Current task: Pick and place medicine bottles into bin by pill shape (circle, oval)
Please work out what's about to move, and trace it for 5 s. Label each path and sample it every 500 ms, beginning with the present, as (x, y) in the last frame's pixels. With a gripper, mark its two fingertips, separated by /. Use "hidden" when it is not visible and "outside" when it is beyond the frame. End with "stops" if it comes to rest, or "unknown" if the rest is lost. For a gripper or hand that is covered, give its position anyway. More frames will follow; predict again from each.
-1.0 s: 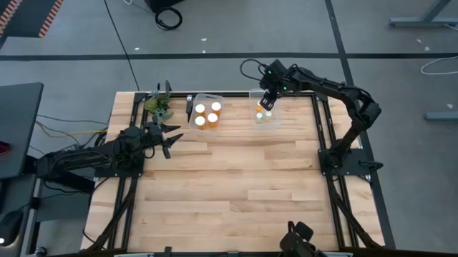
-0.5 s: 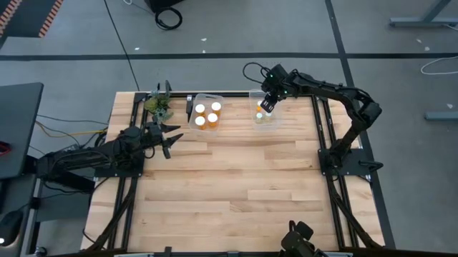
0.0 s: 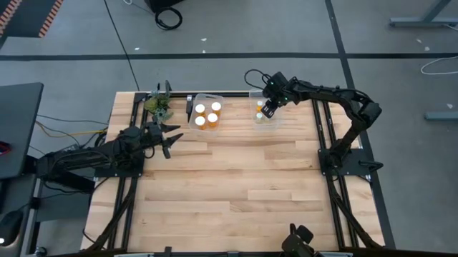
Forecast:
robot's right gripper: (266, 106)/(269, 102) (263, 110)/(266, 106) (261, 111)/(264, 108) (261, 112)/(264, 108) (262, 110)/(265, 107) (262, 110)/(265, 107) (263, 109)/(266, 105) (262, 108)/(266, 104) (262, 104)/(266, 99) (267, 100)/(271, 95) (272, 132)/(273, 125)

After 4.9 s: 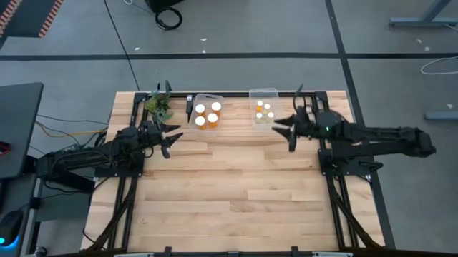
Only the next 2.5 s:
robot's right gripper: (272, 127)/(273, 120) (280, 149)/(280, 143) (285, 149)/(285, 147) stops

